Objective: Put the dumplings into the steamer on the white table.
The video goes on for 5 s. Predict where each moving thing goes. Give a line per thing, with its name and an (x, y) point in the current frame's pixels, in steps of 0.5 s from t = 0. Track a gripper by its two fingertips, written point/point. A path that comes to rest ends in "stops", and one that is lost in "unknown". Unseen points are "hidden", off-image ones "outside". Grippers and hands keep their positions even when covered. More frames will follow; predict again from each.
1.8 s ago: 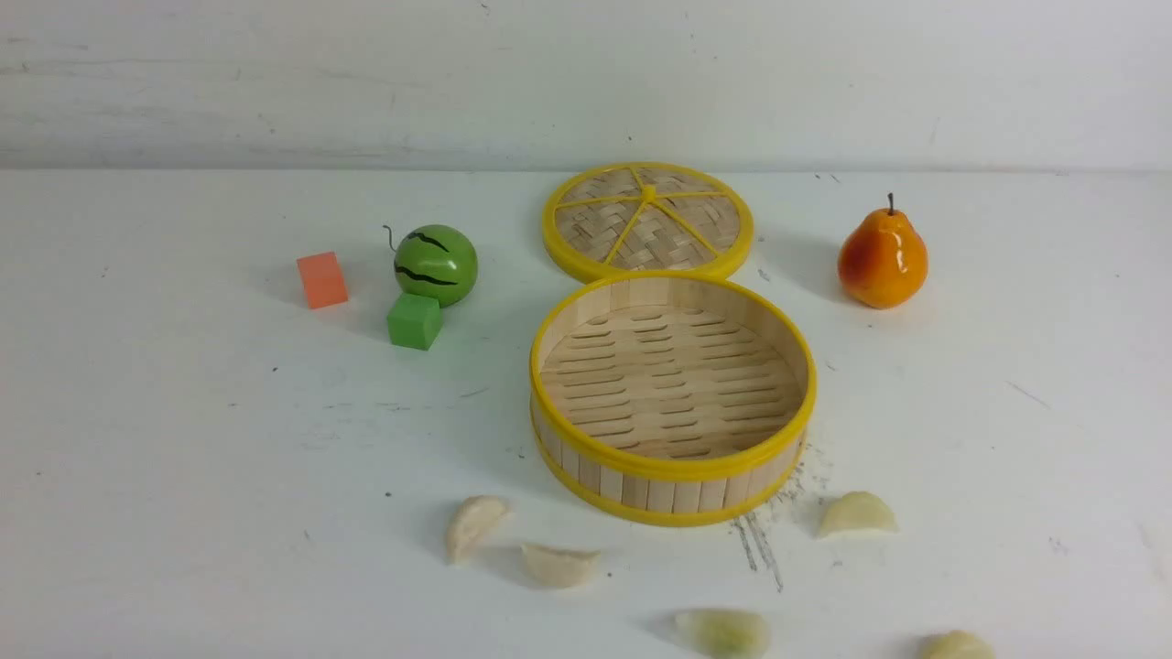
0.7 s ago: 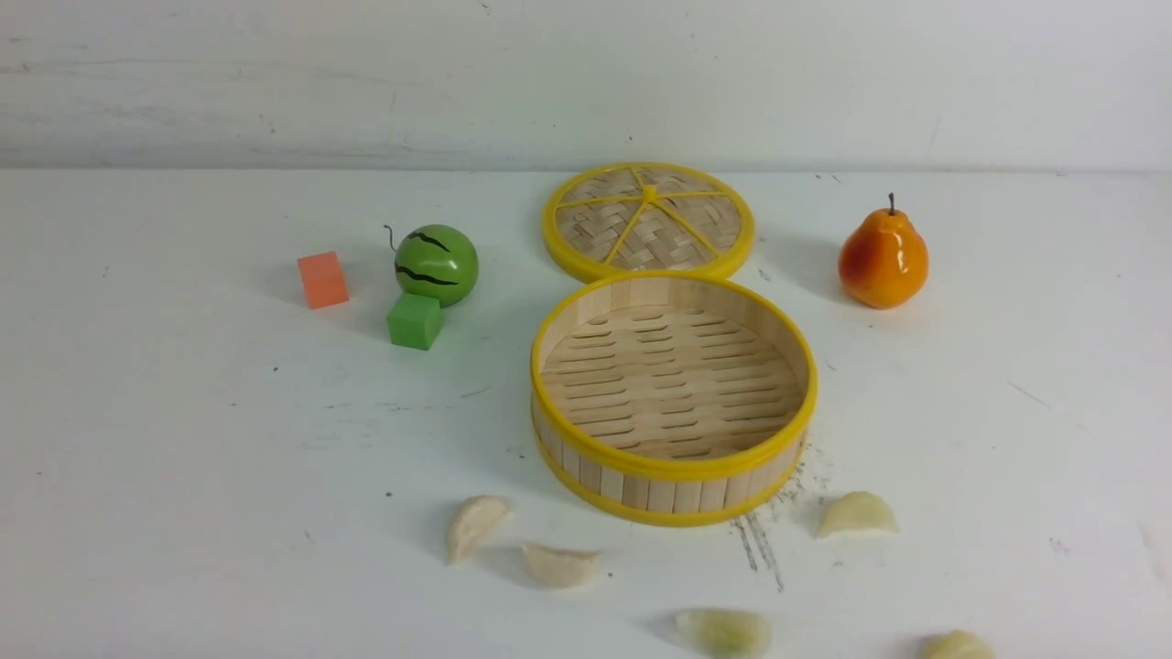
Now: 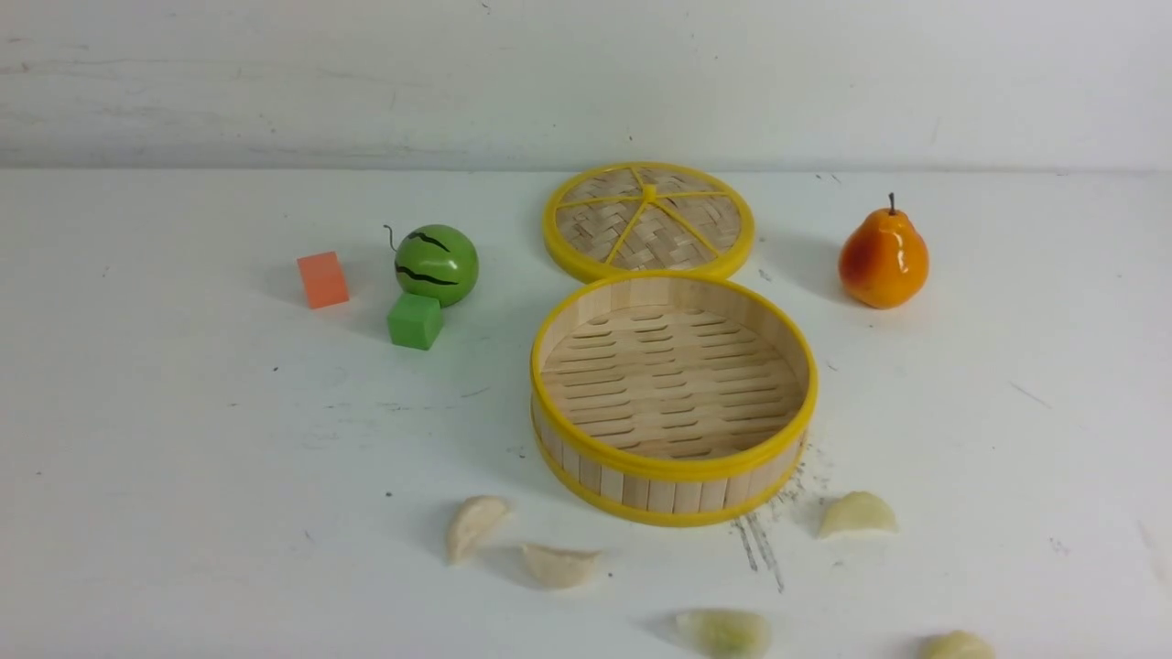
white dumpling: (476, 525) (476, 525) (476, 525) (476, 525) (476, 525) (476, 525) (467, 527) (596, 395) (690, 349) (696, 376) (698, 374)
robot's left gripper: outside outside (89, 654)/(61, 618) (115, 630)/(146, 630) (147, 610)/(147, 610) (401, 522)/(455, 545) (441, 518)/(499, 539) (555, 367)/(590, 374) (691, 350)/(721, 348) (645, 264)/(733, 264) (501, 226)/(594, 241)
robot's right gripper: outside outside outside outside (1059, 503)/(1059, 502) outside outside (1039, 657)/(1041, 652) outside outside (1032, 656)/(1036, 645)

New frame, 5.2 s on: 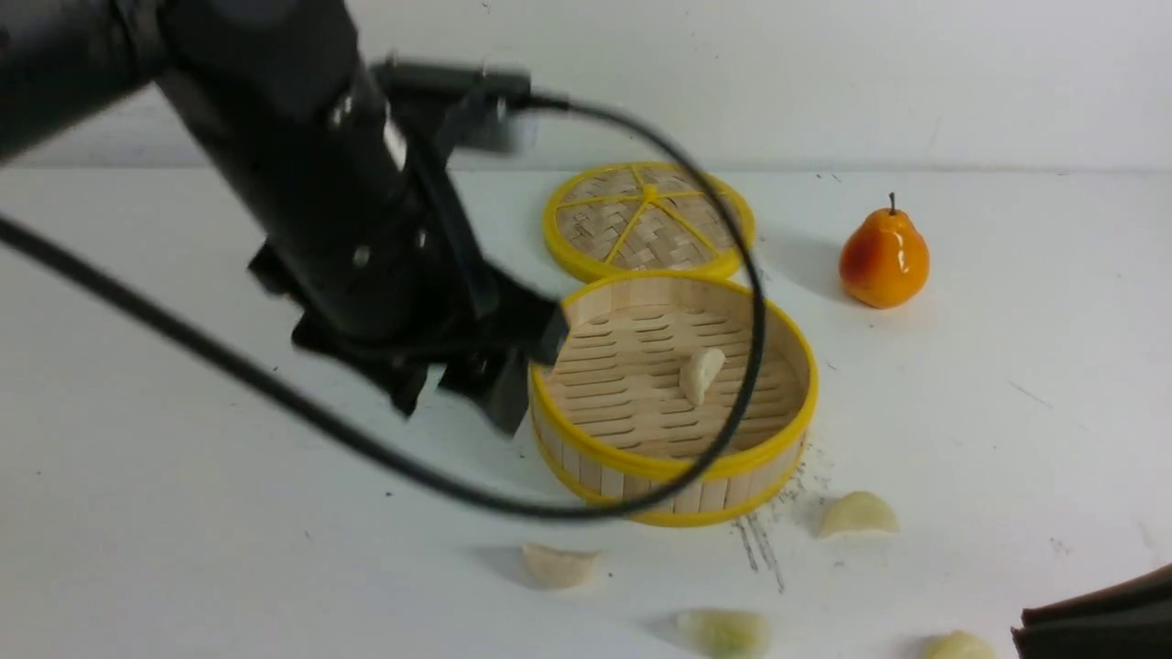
white dumpling: (560, 566) (560, 566) hidden (552, 581) (622, 427) (653, 368) (657, 366) hidden hidden (657, 366) (657, 366)
robot's left gripper: (417, 390)/(507, 416) (509, 477)/(547, 541) (547, 560)/(577, 614) (552, 565)/(577, 588) (655, 311)/(689, 316) (631, 354)/(688, 364) (635, 240)/(713, 272) (682, 577)/(688, 647) (725, 606)/outside (714, 601)/(727, 635) (594, 279)/(628, 286)
robot's right gripper: (1031, 656)/(1036, 644) (1029, 651)/(1035, 639) outside/(1045, 655) outside/(1044, 653) outside/(1043, 644) outside outside outside outside outside/(1155, 648) (1133, 655)/(1150, 640)

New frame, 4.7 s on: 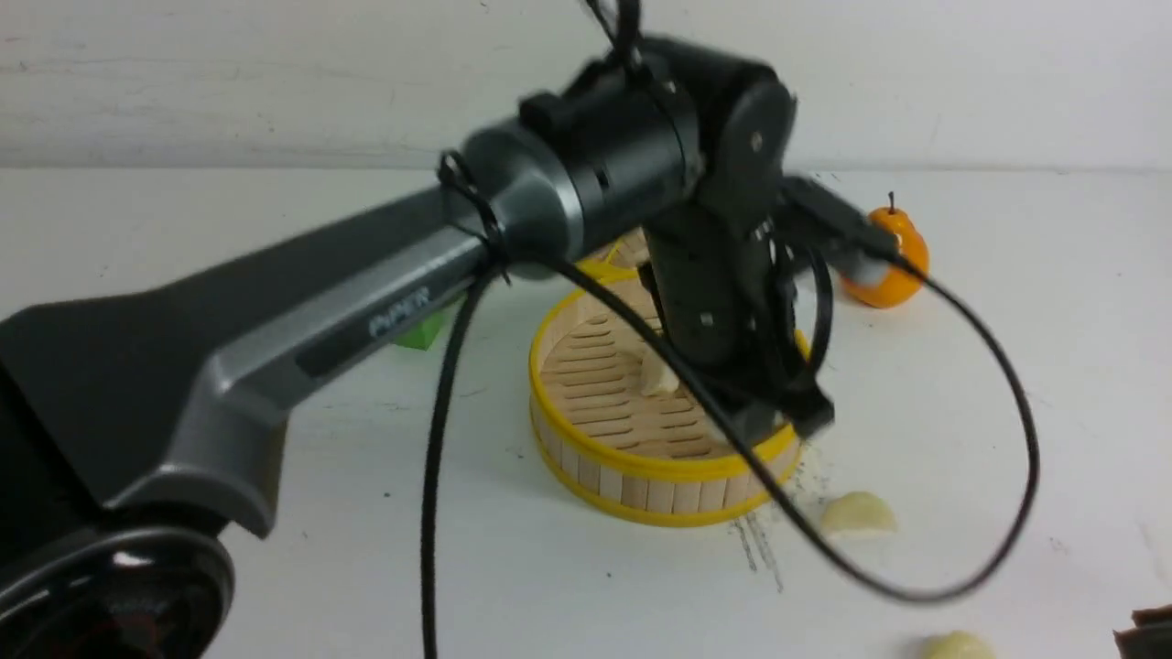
pale yellow dumpling: (857, 514) (857, 514) (857, 514) (857, 514) (857, 514) (799, 443) (736, 364) (641, 430) stops
robot's left gripper: (719, 394)/(746, 421) (551, 324)/(583, 329) (561, 365)/(607, 370) (550, 84)/(550, 84) (331, 345)/(331, 345) (147, 644)/(147, 644) (161, 595)/(162, 595) outside outside (173, 651)/(175, 653) (178, 640)/(182, 642)
robot's right gripper: (1134, 656)/(1152, 641) (1125, 626)/(1144, 610) (1070, 524)/(1077, 519) (958, 484)/(959, 483) (863, 501)/(878, 438) (860, 530)/(860, 499) (653, 357)/(674, 331) (629, 440)/(662, 417) (759, 458)/(816, 404) outside (882, 646)/(967, 648)

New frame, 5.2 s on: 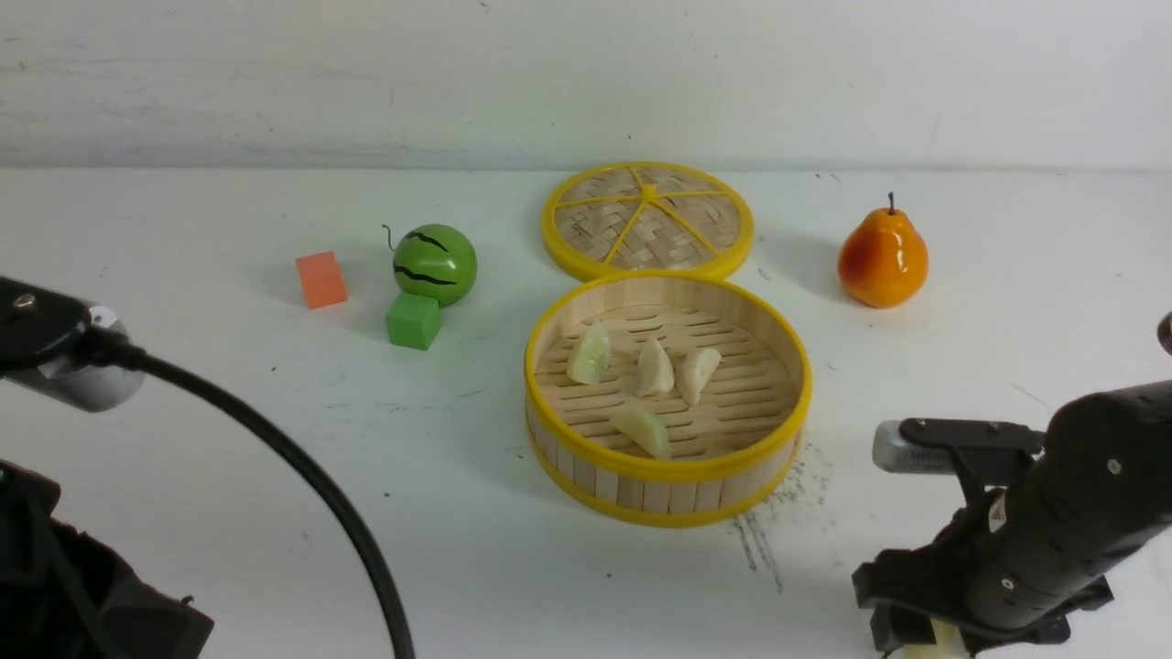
pale yellow dumpling: (939, 644) (900, 594) (800, 479) (730, 418) (701, 394) stops
robot's left gripper: (178, 639)/(183, 642) outside outside outside outside outside stops
robot's right gripper: (876, 640)/(959, 640) (878, 610)/(914, 603) (705, 351)/(736, 345) (673, 389)/(728, 379) (767, 232)/(815, 218) (1035, 284)/(1035, 284) (1156, 300)/(1157, 300) outside outside outside outside

